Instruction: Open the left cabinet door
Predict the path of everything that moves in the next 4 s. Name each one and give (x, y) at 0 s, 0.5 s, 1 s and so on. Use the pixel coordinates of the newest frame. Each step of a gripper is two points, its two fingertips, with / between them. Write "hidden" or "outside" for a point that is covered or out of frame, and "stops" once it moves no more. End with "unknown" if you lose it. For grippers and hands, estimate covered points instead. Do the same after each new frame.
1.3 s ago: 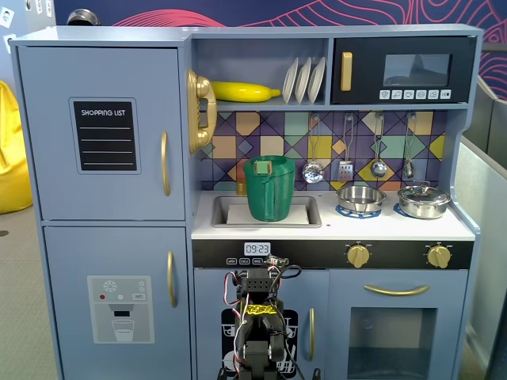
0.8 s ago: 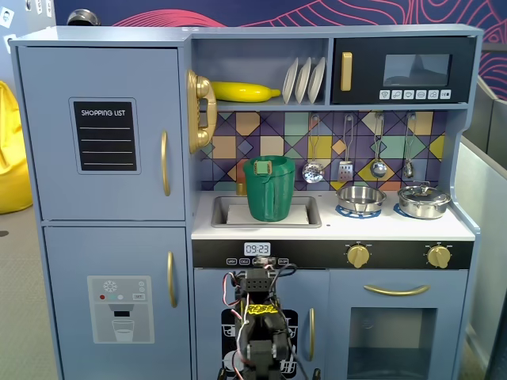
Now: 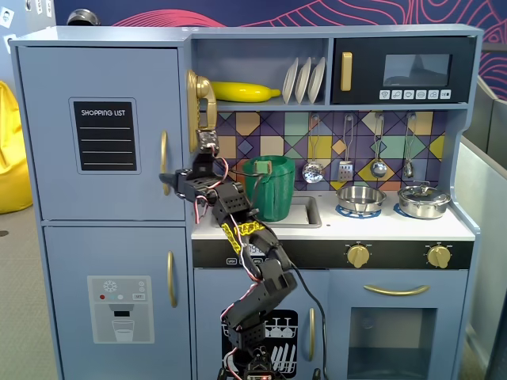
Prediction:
blue cabinet door with shopping list: (104, 135) (104, 135) (95, 142) (97, 142) (93, 144) (69, 152) stops
gripper: (182, 175)/(170, 176) (154, 174)/(144, 176) (152, 177)/(143, 180) (205, 177)/(205, 177) (168, 180)/(167, 180) (138, 194)/(138, 195) (189, 226)/(189, 226) (266, 333)/(265, 333) (267, 335)/(266, 335)

